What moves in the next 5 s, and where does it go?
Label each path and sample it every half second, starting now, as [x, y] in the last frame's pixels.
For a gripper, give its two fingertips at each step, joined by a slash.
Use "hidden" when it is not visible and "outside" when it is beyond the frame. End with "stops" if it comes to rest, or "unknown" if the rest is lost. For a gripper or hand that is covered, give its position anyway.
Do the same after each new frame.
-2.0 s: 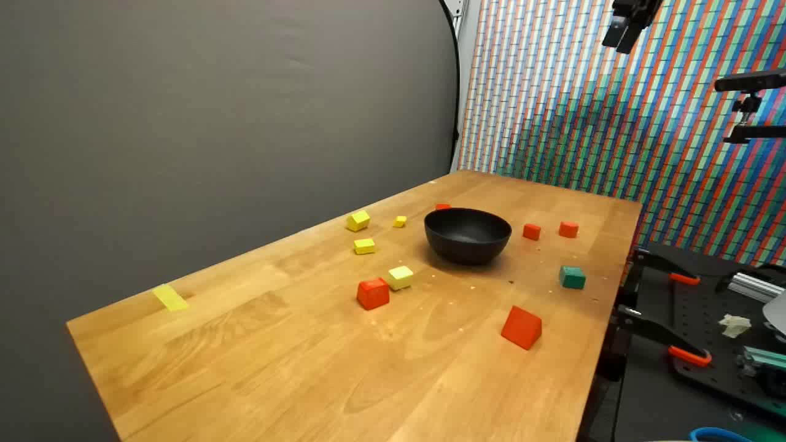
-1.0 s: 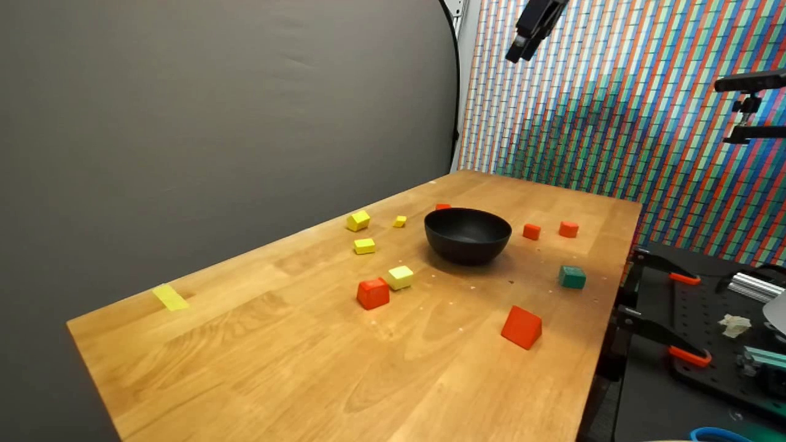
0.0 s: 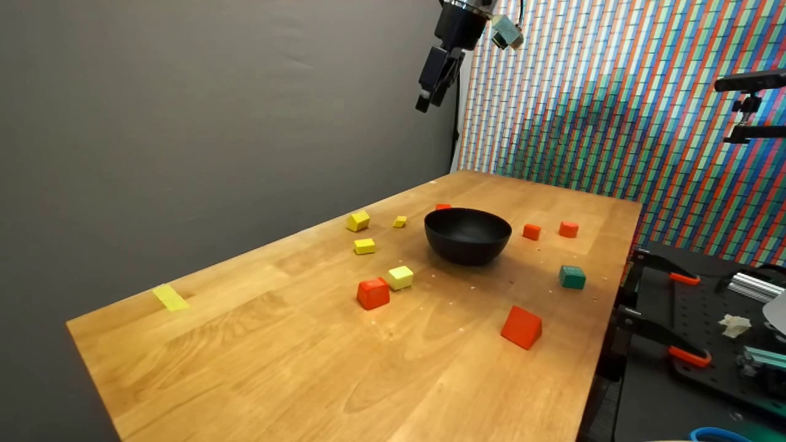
large yellow block: [357, 221] [357, 221] [357, 221] [361, 220] [373, 218] [382, 219] [382, 219] [382, 219] [381, 221] [383, 184] [445, 184]
gripper: [434, 105]/[421, 111] [394, 146]/[383, 156] [375, 191]/[360, 203] [366, 208]/[347, 217] [373, 211]/[367, 214] [381, 211]/[375, 213] [387, 210]/[364, 217] [394, 222]/[376, 231] [394, 227]/[384, 233] [398, 190]/[389, 196] [462, 188]/[454, 194]

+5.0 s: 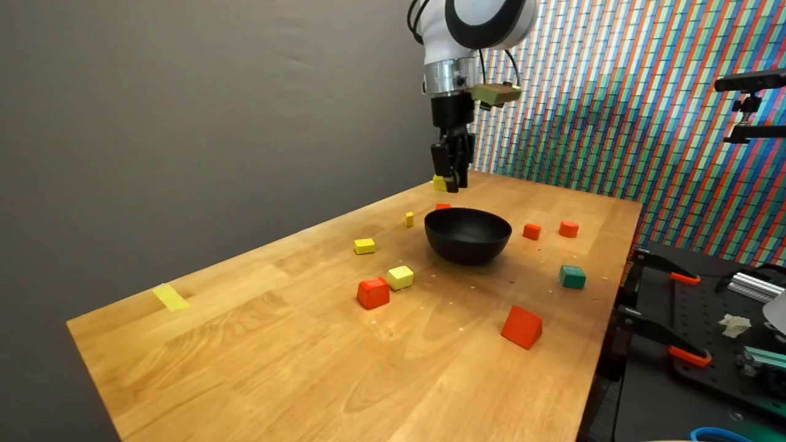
large yellow block: [445, 184] [470, 237] [461, 242] stops
yellow rectangular block: [364, 246] [364, 246] [364, 246] [364, 246] [364, 246] [364, 245] [372, 232] [404, 194] [467, 203] [467, 241] [467, 243]
gripper: [462, 188]/[454, 194] [484, 222]/[472, 231] [449, 189]/[432, 204] [410, 189]/[393, 205] [391, 220]/[376, 239] [377, 240]/[368, 257] [368, 238]/[364, 246] [403, 193]/[399, 201] [469, 202]/[465, 209] [456, 197]/[445, 208] [434, 161]/[411, 172]

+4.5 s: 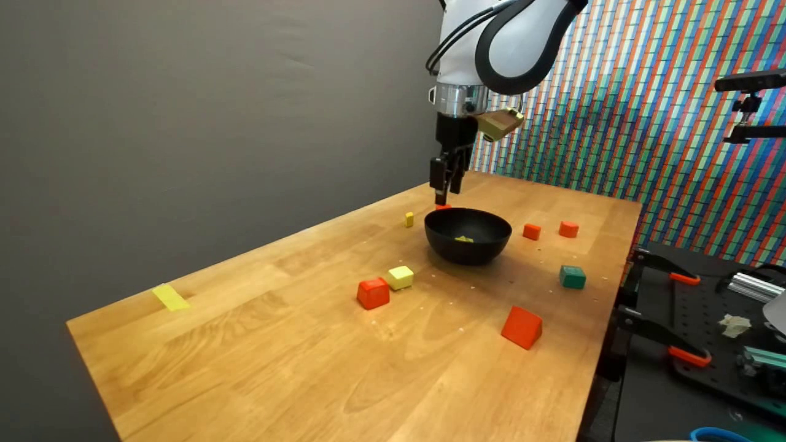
small yellow block: [409, 219] [409, 219] [409, 219] [409, 218] [411, 212] [429, 181] [469, 214] [476, 227] [483, 240] stops
gripper: [454, 194]/[442, 205] [433, 162]/[410, 173] [430, 201]/[407, 213] [422, 219]/[406, 227] [411, 215]/[405, 217] [430, 181]/[424, 184] [469, 215]/[463, 218] [468, 201]/[448, 207] [477, 178]/[448, 184] [466, 190]/[435, 189] [453, 203]/[423, 200]

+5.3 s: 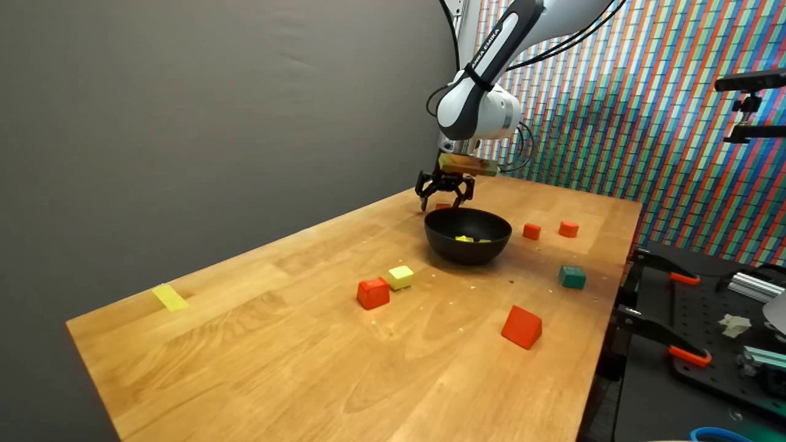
red block: [443, 210] [443, 210] [445, 210] [447, 211] [447, 211] [449, 209] [457, 198] [465, 198] [473, 220] [482, 242] [483, 243]
gripper: [453, 213]/[425, 211] [444, 213]/[432, 212] [440, 213]/[434, 213] [456, 213]/[431, 212] [461, 212]/[436, 211] [453, 214]/[438, 213] [453, 180]/[439, 182] [479, 204]/[464, 207] [473, 199]/[445, 206] [441, 222]/[416, 235] [409, 257]/[383, 275]

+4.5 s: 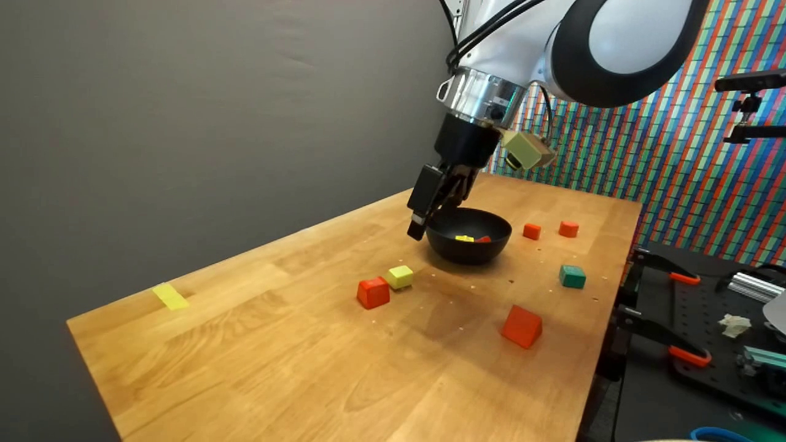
red trapezoid block: [373, 292] [373, 292] [373, 292] [374, 288] [375, 275] [376, 262] [419, 227] [466, 189] [464, 210] [456, 230] [456, 230]
gripper: [439, 226]/[414, 239] [407, 258]/[381, 275] [385, 272]/[355, 288] [378, 291]/[346, 311] [369, 298]/[349, 312] [374, 266]/[361, 277] [429, 188]/[417, 195] [475, 182]/[464, 186] [477, 186]/[460, 193] [453, 185]/[438, 197] [440, 235]/[441, 255]

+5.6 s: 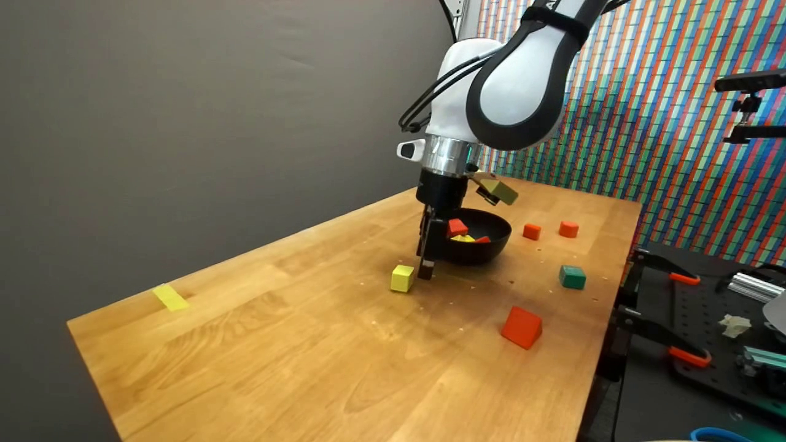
pale yellow cube: [402, 277] [399, 257] [395, 236] [404, 207] [449, 163] [467, 186] [474, 226] stops
gripper: [421, 257]/[424, 278] [404, 271]/[406, 290] [394, 276]/[395, 285] [395, 198]/[393, 205] [450, 163]/[447, 168] [468, 181]/[464, 189] [475, 177]/[469, 191] [506, 166]/[511, 189] [511, 180]/[519, 203] [501, 213]/[514, 235] [488, 203]/[500, 225]

